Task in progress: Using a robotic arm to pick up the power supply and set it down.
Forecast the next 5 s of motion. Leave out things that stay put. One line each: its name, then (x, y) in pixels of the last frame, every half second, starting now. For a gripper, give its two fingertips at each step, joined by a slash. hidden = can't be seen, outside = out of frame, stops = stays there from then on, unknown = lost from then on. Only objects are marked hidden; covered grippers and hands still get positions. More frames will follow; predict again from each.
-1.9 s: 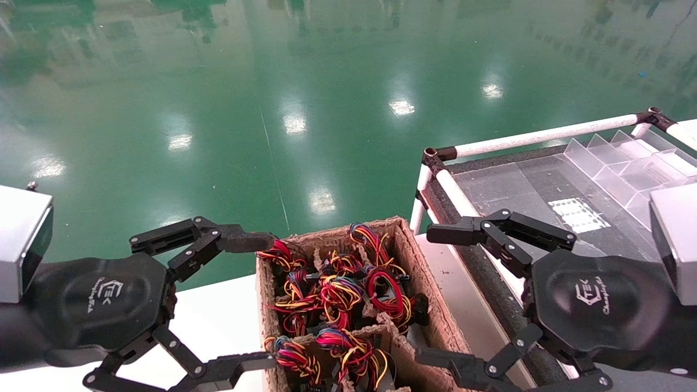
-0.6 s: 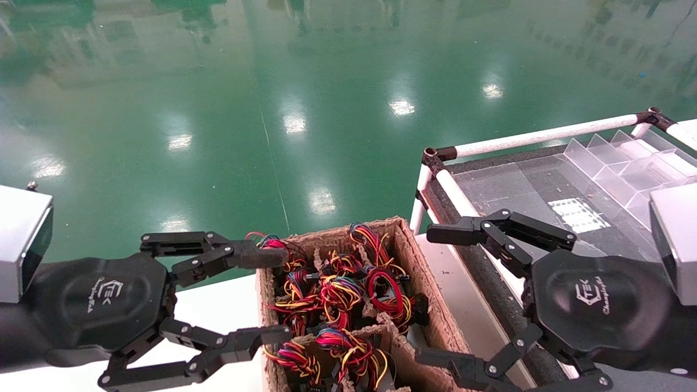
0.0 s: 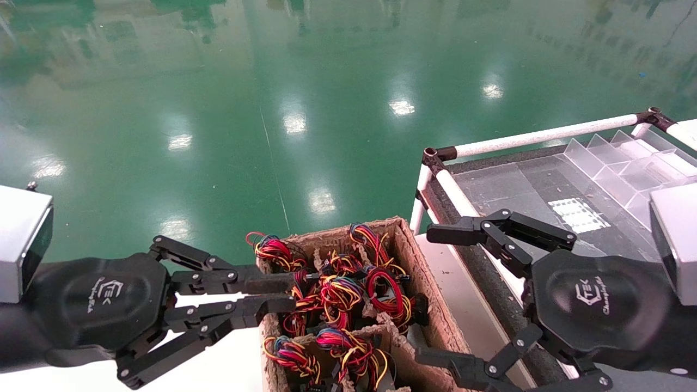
grey power supply with coloured cable bundle: (393, 318) (393, 318) (393, 318) (393, 318) (393, 318) (393, 318) (393, 318) (394, 308) (403, 270) (413, 233) (425, 186)
robot's left gripper: (294, 312)/(294, 280) (296, 299)/(296, 292) (295, 304)/(295, 287) (290, 327)/(291, 268) (277, 354)/(281, 250) (270, 365)/(275, 243) stops
robot's right gripper: (420, 354)/(426, 256) (420, 351)/(427, 255) (422, 313)/(434, 243) (410, 305)/(423, 257) (395, 322)/(405, 274) (386, 318)/(395, 277) (380, 303)/(386, 280) (381, 287)/(383, 280) (381, 264)/(382, 261) (392, 199)/(393, 196) (425, 103)/(426, 101)

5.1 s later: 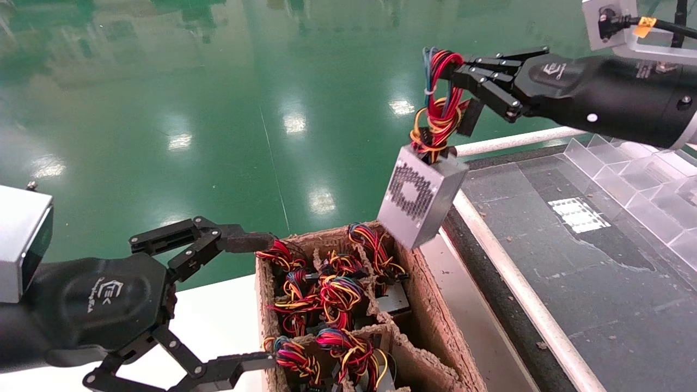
grey power supply with coloured cable bundle: (429, 169) (480, 142) (541, 105) (508, 133) (490, 146) (482, 148) (474, 150) stops
robot's right gripper: (432, 90)/(434, 87) (491, 56)/(493, 54) (533, 40)/(536, 39) (518, 63)/(521, 62) (493, 77)/(495, 75) (476, 83)/(478, 82) (473, 90)/(476, 87) (475, 90)/(484, 82) (473, 62)/(498, 41) (471, 46)/(506, 13) (464, 80)/(498, 42)

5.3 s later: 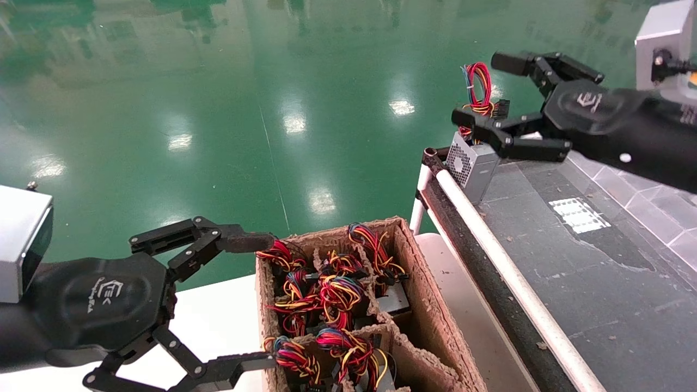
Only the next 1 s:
robot's right gripper: (457, 112)/(487, 69) (439, 196)/(460, 138) (421, 336)/(429, 243)

